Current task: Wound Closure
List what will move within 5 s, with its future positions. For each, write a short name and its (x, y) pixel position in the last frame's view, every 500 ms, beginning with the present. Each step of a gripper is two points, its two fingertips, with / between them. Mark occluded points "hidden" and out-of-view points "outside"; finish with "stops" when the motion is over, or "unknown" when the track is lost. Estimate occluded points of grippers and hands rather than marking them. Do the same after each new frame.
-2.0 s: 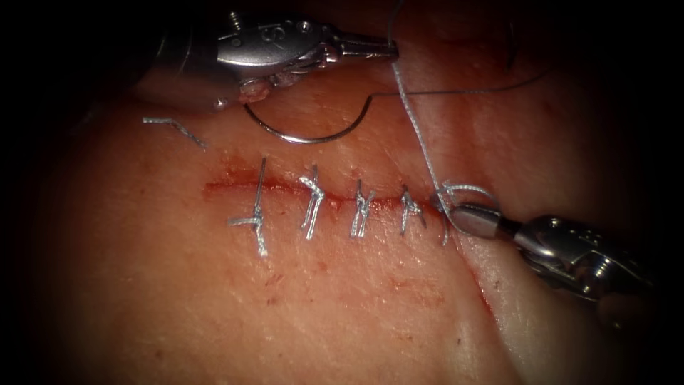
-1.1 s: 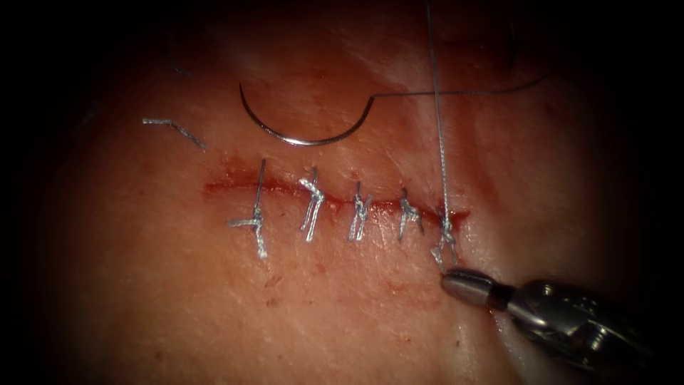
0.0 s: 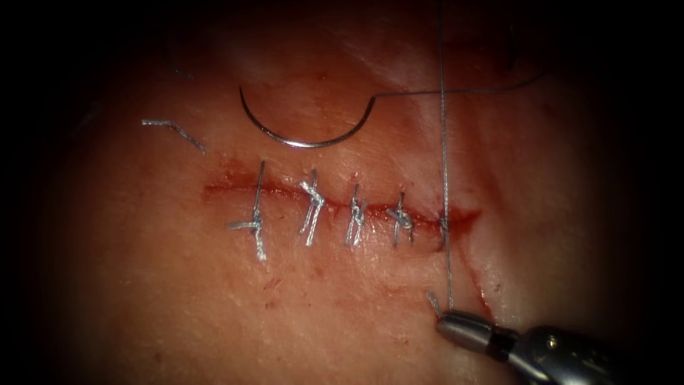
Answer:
curved suture needle: (306, 125) (307, 127) (312, 128) (317, 128) stops
long suture thread: (445, 148) (444, 154) (470, 147) (496, 139) (493, 134) (490, 128) (481, 126) (470, 124) (458, 123) (471, 121) (474, 120)
short suture tail: (446, 287) (441, 299) (448, 283) (455, 266) (457, 265) (458, 263) stops
right gripper: (441, 318)/(437, 325) (436, 336)/(432, 343) (467, 323)/(455, 361) (497, 311)/(478, 380) (487, 239)/(464, 291) (477, 167)/(451, 203) (459, 143)/(436, 168) (434, 152)/(420, 169) (410, 161)/(404, 170) (421, 144)/(404, 169) (410, 137)/(388, 169)

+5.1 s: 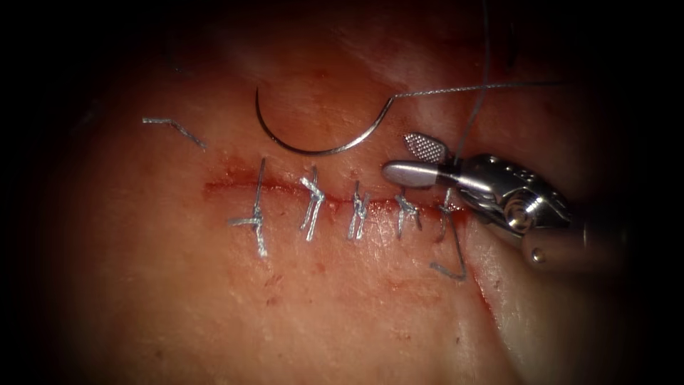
curved suture needle: (322, 130) (322, 130) (322, 125) (322, 120) (322, 117) (321, 113) (309, 99) stops
long suture thread: (473, 120) (500, 118) (453, 94) (406, 70) (353, 53) (307, 58) (274, 50) (349, 135) (434, 225) (443, 235) (441, 232)
left gripper: outside outside outside outside outside outside outside outside outside (331, 46)/(316, 194) (378, 118)/(368, 217)
right gripper: (406, 137)/(384, 169) (391, 155)/(388, 159) (453, 148)/(444, 162) (515, 141)/(499, 165) (559, 136)/(539, 167) (538, 144)/(518, 175) (530, 148)/(510, 181) (530, 158)/(510, 195) (530, 168)/(512, 209) outside outside

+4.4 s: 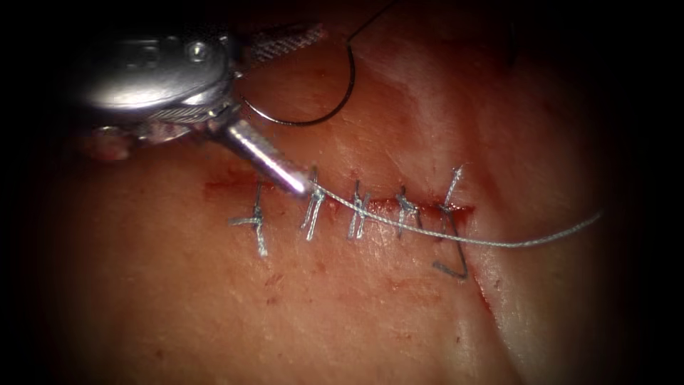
long suture thread: (444, 235) (442, 233) (440, 230) (438, 228) (446, 221) (455, 214) (460, 203) (460, 198) (460, 192) (461, 187) (454, 203)
short suture tail: (456, 258) (458, 253) (459, 249) (461, 245) (472, 204) (463, 169) (454, 153) (454, 154) (455, 151) (457, 145) (418, 123)
left gripper: (322, 32)/(306, 189) (368, 104)/(357, 212) (415, 175)/(409, 236) (462, 247)/(461, 259) (463, 182)/(463, 196) (447, 142)/(448, 155) (449, 122)/(450, 135) (448, 123)/(450, 136) (451, 125)/(452, 138) (455, 123)/(457, 136) (414, 104)/(415, 118)
right gripper: outside outside outside (539, 238)/(522, 313) (502, 201)/(482, 265) (456, 167)/(435, 224) (428, 162)/(401, 215) (411, 153)/(384, 203) (398, 151)/(374, 193) (390, 167)/(385, 176) (437, 165)/(421, 202)

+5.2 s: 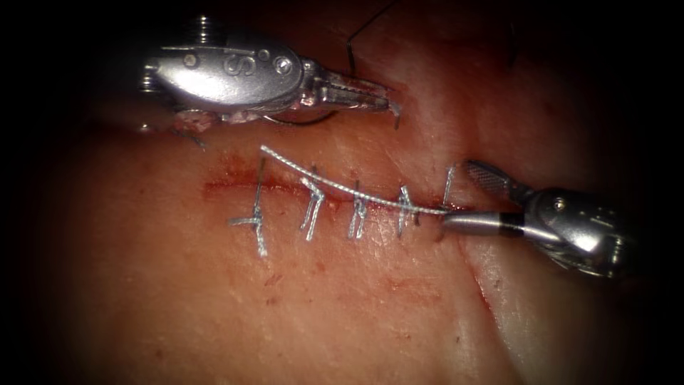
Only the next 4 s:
long suture thread: (448, 213) (487, 250) (462, 292) (470, 306) (472, 317) (470, 330) stops
short suture tail: (392, 109) (228, 122) (168, 158) (188, 193) (195, 199) stops
left gripper: (388, 92)/(388, 105) (217, 106)/(216, 121) (135, 151)/(135, 181) (103, 124)/(93, 244) (158, 128)/(147, 267) (233, 145)/(224, 279) (235, 112)/(235, 229) (229, 118)/(231, 226) (224, 128)/(227, 231)
right gripper: (466, 165)/(442, 220) (551, 192)/(535, 252) (538, 214)/(525, 281) (543, 216)/(533, 287) (537, 179)/(528, 256) (526, 135)/(518, 218) (542, 119)/(526, 202) (554, 119)/(537, 201) (561, 121)/(543, 203)

